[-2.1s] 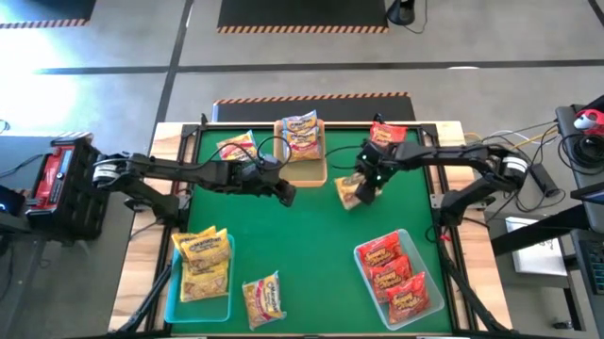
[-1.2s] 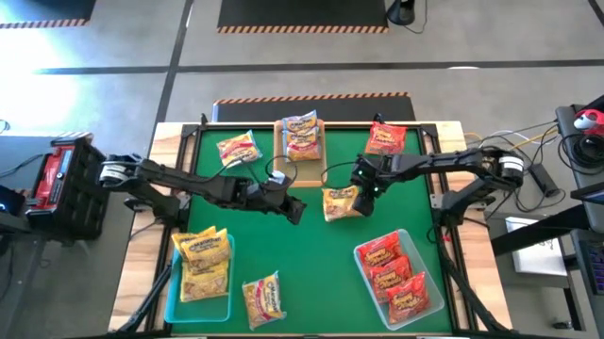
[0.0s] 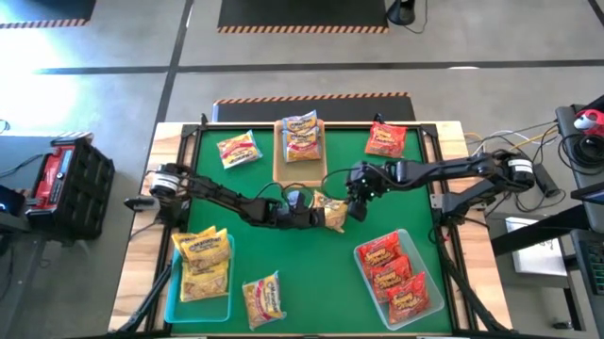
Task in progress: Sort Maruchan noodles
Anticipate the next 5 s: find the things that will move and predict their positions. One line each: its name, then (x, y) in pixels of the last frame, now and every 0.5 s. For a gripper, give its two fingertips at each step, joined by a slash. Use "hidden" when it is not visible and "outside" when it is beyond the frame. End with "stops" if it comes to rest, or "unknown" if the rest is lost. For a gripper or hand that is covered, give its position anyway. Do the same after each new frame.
robot's left gripper: (318, 220)/(323, 220) (310, 225)/(315, 224) (310, 224)/(313, 223) (311, 223)/(313, 222) (311, 223)/(314, 222) (311, 221)/(314, 221) (311, 221)/(314, 221) (320, 221)/(322, 222) (322, 227)/(324, 228) (318, 229)/(320, 233) (317, 220)/(323, 226)
robot's right gripper: (344, 202)/(347, 194) (337, 202)/(340, 195) (329, 204)/(330, 196) (328, 212)/(328, 204) (327, 212)/(325, 197) (327, 216)/(325, 200) (321, 221)/(321, 206) (324, 218)/(325, 209) (328, 213)/(328, 207) (336, 214)/(335, 208) (337, 213)/(336, 207)

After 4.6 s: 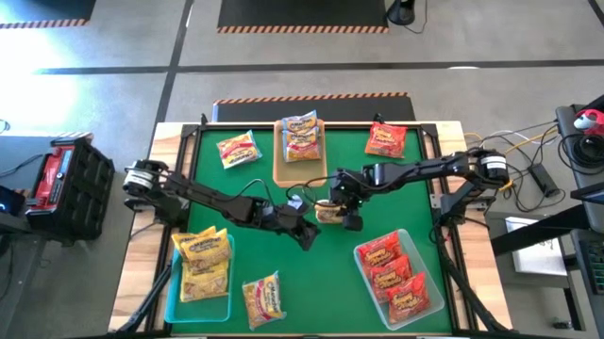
yellow noodle packet: (331, 211) (335, 211) (339, 211) (341, 207) (341, 201) (342, 196) (341, 198) (341, 200) (343, 202) (341, 204) (319, 215)
robot's left gripper: (317, 227)/(321, 231) (317, 223)/(323, 229) (300, 232)/(305, 241) (312, 206)/(317, 216) (320, 190)/(325, 201) (324, 186)/(329, 197) (329, 190)/(333, 202) (336, 193)/(341, 204) (340, 199)/(343, 207) (339, 205)/(339, 206) (321, 214)/(321, 214)
robot's right gripper: (337, 214)/(337, 208) (337, 212)/(337, 206) (343, 210)/(343, 204) (345, 207)/(345, 201) (348, 197)/(347, 190) (345, 198)/(343, 192) (342, 198)/(339, 192) (343, 201)/(340, 195) (350, 204)/(347, 197) (355, 203)/(352, 195) (367, 192)/(365, 183)

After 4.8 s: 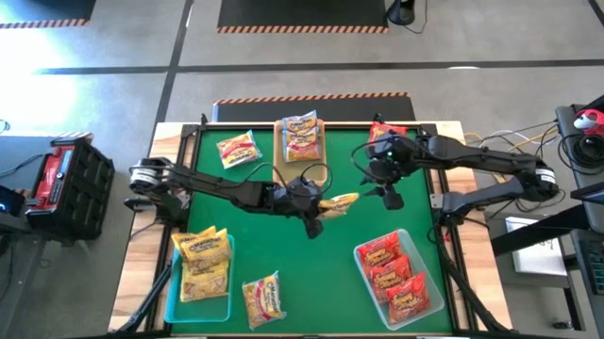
yellow noodle packet: (337, 205) (291, 228) (246, 252) (209, 270) (204, 268) (200, 266) stops
yellow and pink noodle packet: (239, 150) (239, 150) (239, 150) (239, 150) (239, 150) (239, 150) (239, 150) (239, 150) (239, 150) (239, 150) (248, 164)
robot's left gripper: (329, 208)/(329, 208) (287, 239)/(287, 239) (215, 277)/(215, 277) (202, 273)/(203, 273) (184, 272)/(188, 276) (191, 246)/(199, 251) (216, 207)/(224, 211) (220, 164)/(225, 163) (228, 155)/(232, 154) (238, 150)/(242, 149) (243, 163)/(247, 163)
robot's right gripper: (364, 195)/(361, 186) (372, 191)/(369, 183) (374, 186)/(373, 177) (378, 189)/(376, 181) (378, 189)/(376, 180) (377, 188)/(376, 179) (369, 181)/(369, 172) stops

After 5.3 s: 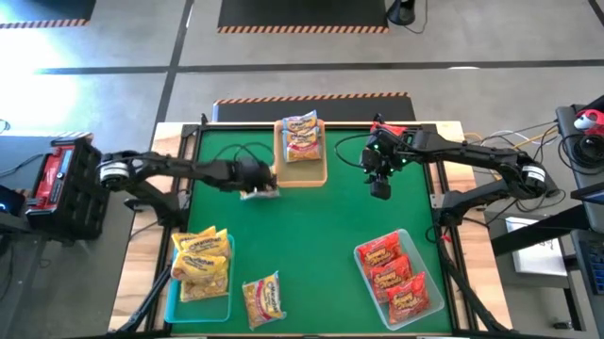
yellow and pink noodle packet: (259, 184) (274, 203) (277, 207) (280, 207) (294, 221) (300, 226) (317, 228) (333, 231) (336, 231) (339, 232) (335, 227)
robot's left gripper: (257, 185)/(261, 185) (281, 200)/(285, 199) (282, 194)/(284, 198) (269, 203)/(270, 207) (282, 226)/(286, 226) (301, 224)/(302, 227) (296, 223)/(297, 227) (327, 231)/(329, 234) (324, 239)/(327, 242) (330, 236)/(333, 239) (319, 232)/(323, 234)
robot's right gripper: (365, 182)/(365, 174) (365, 182)/(365, 174) (366, 183)/(367, 175) (368, 184)/(368, 176) (368, 184)/(368, 176) (367, 184)/(368, 177) (359, 204)/(360, 197) (354, 202)/(357, 196) (360, 211)/(363, 205) (359, 218)/(362, 213) (357, 220)/(360, 216)

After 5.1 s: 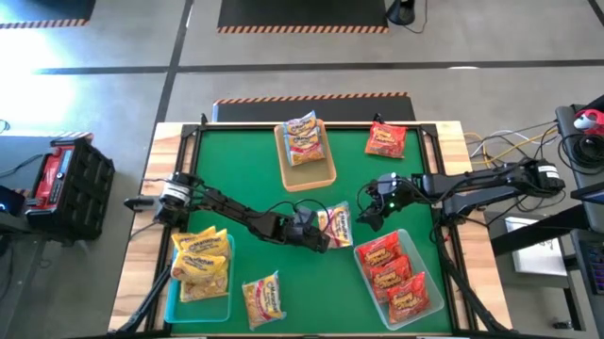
yellow and pink noodle packet: (334, 226) (336, 226) (338, 227) (339, 227) (337, 224) (336, 223) (336, 222) (339, 220) (343, 210) (336, 174) (318, 152)
robot's left gripper: (319, 231)/(322, 233) (319, 230)/(323, 232) (330, 226)/(334, 228) (330, 225)/(333, 227) (325, 224)/(329, 226) (324, 224)/(328, 226) (325, 222)/(328, 223) (326, 228)/(329, 230) (327, 236)/(330, 238) (325, 234)/(329, 235) (308, 222)/(312, 224)
robot's right gripper: (357, 220)/(359, 216) (357, 220)/(360, 216) (362, 222)/(366, 217) (358, 220)/(363, 216) (352, 220)/(356, 217) (343, 222)/(347, 218) (338, 222)/(342, 218) (341, 222)/(343, 220) (346, 218)/(347, 215) (346, 176)/(347, 171) (329, 153)/(329, 147)

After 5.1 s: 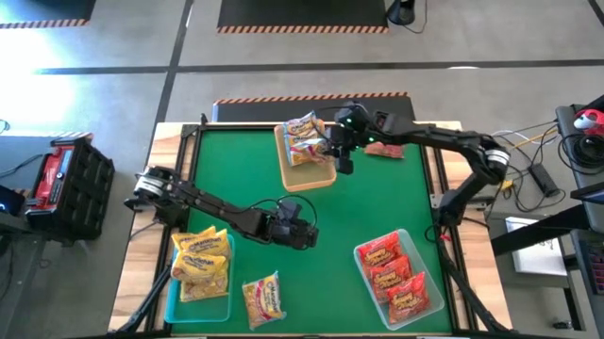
yellow and pink noodle packet: (314, 152) (307, 154) (306, 153) (311, 169) stops
red noodle packet: (386, 139) (386, 139) (386, 139) (386, 139) (387, 140) (387, 141) (383, 150) (371, 171) (357, 183) (358, 184) (356, 192)
robot's left gripper: (306, 222)/(310, 223) (306, 215)/(310, 216) (306, 214)/(310, 214) (298, 209)/(302, 210) (283, 195)/(286, 195) (280, 176)/(284, 176) (283, 166)/(286, 166) (297, 171)/(300, 172) (321, 186)/(324, 187) (326, 196)/(328, 197) (329, 198)/(331, 199)
robot's right gripper: (326, 152)/(326, 147) (319, 159)/(319, 154) (317, 152)/(317, 143) (315, 138)/(317, 127) (354, 126)/(361, 119) (372, 139)/(380, 135) (382, 148)/(389, 143) (362, 174)/(368, 170) (336, 181)/(341, 176) (361, 180)/(362, 171) (364, 196)/(366, 187)

